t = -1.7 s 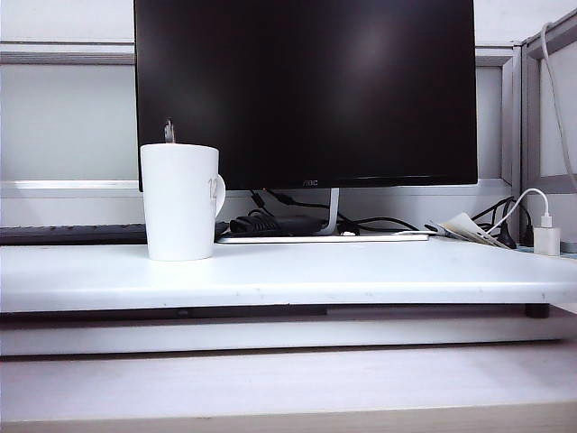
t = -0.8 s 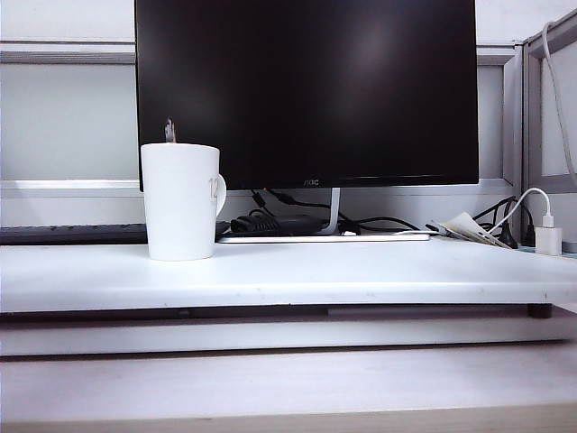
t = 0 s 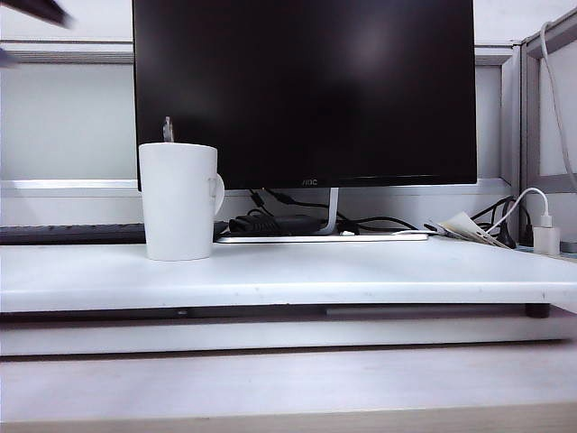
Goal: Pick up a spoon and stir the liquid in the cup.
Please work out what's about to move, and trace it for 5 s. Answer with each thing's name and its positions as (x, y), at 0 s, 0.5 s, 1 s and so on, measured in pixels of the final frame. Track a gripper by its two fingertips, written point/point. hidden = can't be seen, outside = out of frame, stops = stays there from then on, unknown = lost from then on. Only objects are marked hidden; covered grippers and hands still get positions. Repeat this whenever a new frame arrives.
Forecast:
white mug: (181, 201) (181, 201) (181, 201) (181, 201) (181, 201) (188, 201) (194, 200) stops
metal spoon: (174, 185) (174, 185) (174, 185) hidden hidden hidden hidden (194, 185) stops
robot's left gripper: (10, 59)/(65, 19) (39, 89)/(100, 67) (70, 105)/(126, 79) (70, 106)/(126, 81) (68, 111)/(125, 88) (68, 112)/(124, 89) (68, 111)/(124, 89) (74, 84)/(130, 61) (74, 94)/(129, 73) (74, 99)/(130, 74) (74, 100)/(130, 75)
robot's right gripper: outside (172, 87)/(212, 109) (136, 112)/(173, 122) (144, 136)/(181, 139) (146, 138)/(182, 141) (160, 139)/(160, 139) (167, 87)/(168, 87) (179, 63)/(182, 64) (219, 48)/(251, 66) (187, 105)/(221, 116) (182, 120)/(217, 126)

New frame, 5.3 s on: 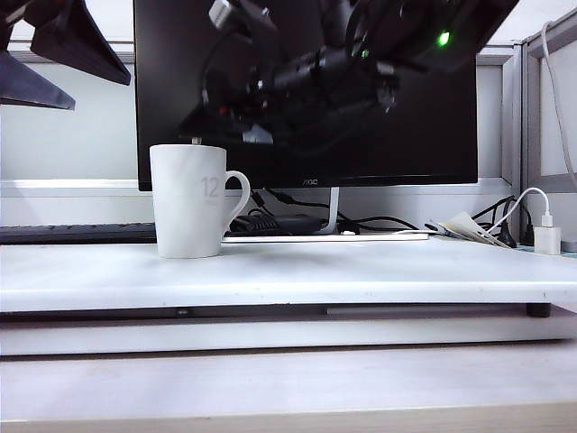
metal spoon: (194, 185) (194, 185) (194, 185) (193, 175) (189, 133) (180, 142) (179, 143) (185, 144) (201, 164) (202, 164) (190, 157)
robot's left gripper: (73, 103)/(129, 78) (74, 108)/(130, 86) (74, 110)/(130, 88) (74, 112)/(130, 90) (72, 91)/(129, 70) (77, 87)/(134, 64) (78, 94)/(135, 71) (78, 94)/(135, 71) (78, 97)/(134, 74) stops
robot's right gripper: (179, 128)/(214, 132) (181, 117)/(216, 120) (183, 127)/(202, 128) (190, 123)/(192, 124) (183, 71)/(185, 71) (178, 82)/(180, 83) (192, 109)/(193, 110) (171, 94)/(172, 94) (192, 104)/(193, 105) (185, 114)/(186, 115) (175, 79)/(176, 80)

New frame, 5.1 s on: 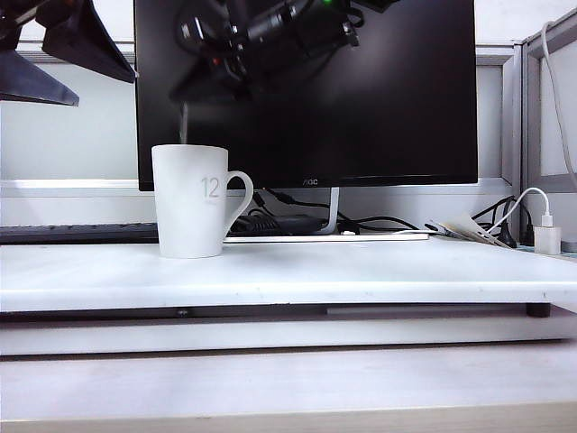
metal spoon: (182, 153) (198, 174) (193, 171) (205, 166) (199, 172) (203, 168) (197, 167) (185, 179) (178, 186) stops
robot's left gripper: (77, 100)/(134, 77) (77, 100)/(134, 77) (77, 100)/(134, 77) (77, 100)/(134, 77) (77, 100)/(134, 77) (77, 100)/(134, 77) (77, 100)/(134, 77) outside outside outside outside
robot's right gripper: (174, 94)/(175, 95) (198, 106)/(199, 106) (184, 114)/(185, 114) (194, 94)/(195, 94) (187, 114)/(188, 115) (197, 103)/(198, 104) (178, 100)/(221, 110) outside outside outside (501, 97)/(565, 132)

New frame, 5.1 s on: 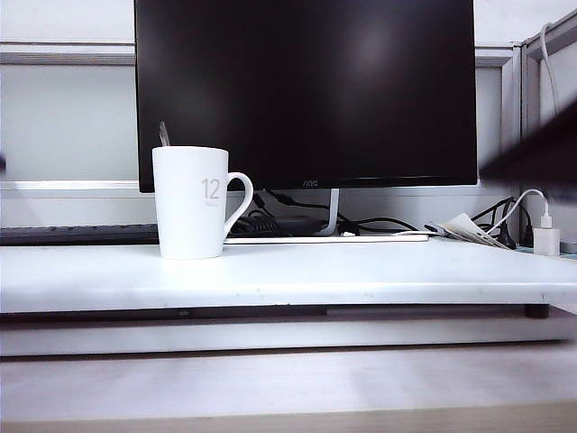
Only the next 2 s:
robot's right gripper: (504, 117)/(568, 149) (539, 147)/(545, 150) outside outside outside

